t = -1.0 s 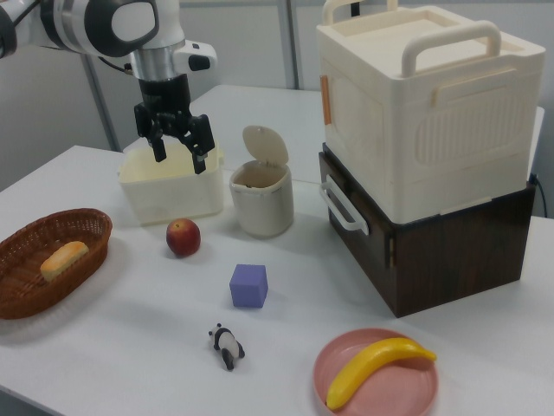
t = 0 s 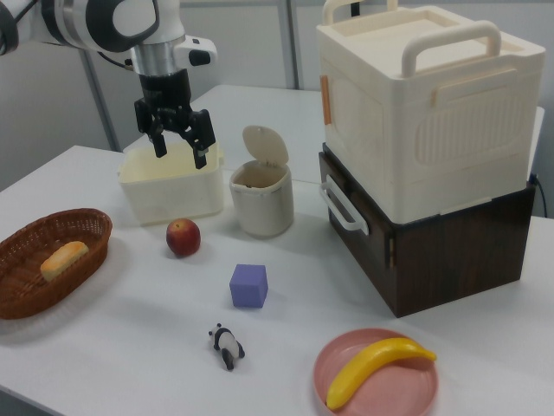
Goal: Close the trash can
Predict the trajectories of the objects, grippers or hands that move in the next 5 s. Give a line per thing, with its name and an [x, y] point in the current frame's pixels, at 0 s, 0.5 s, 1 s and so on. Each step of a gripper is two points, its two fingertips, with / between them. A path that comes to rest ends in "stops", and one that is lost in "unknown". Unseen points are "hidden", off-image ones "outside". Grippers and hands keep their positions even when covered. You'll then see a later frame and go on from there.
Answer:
gripper: [203, 167]/[167, 157] [222, 146]/[207, 143] [229, 129]/[228, 129] [249, 105]/[249, 105] [262, 95]/[262, 95] [265, 110]/[264, 110] [271, 125]/[271, 125] [273, 128]/[273, 128] [274, 133]/[274, 133] [272, 146]/[271, 146] [265, 147]/[264, 147]

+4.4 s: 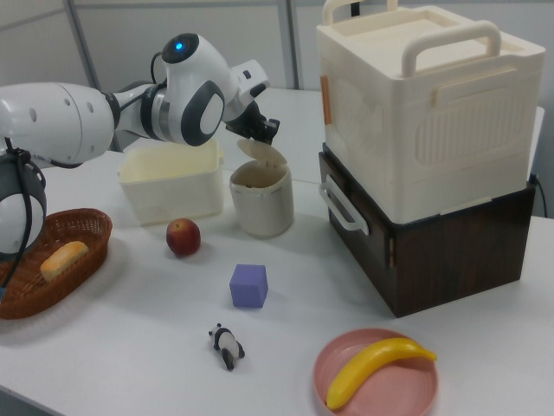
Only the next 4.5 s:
gripper: [272, 145]/[272, 145] [265, 147]/[265, 147] [263, 156]/[263, 156] [261, 175]/[260, 175] [260, 182]/[260, 182] [263, 173]/[262, 173] [203, 146]/[185, 144] [172, 161]/[137, 153] [188, 166]/[150, 157] [181, 170]/[143, 162]

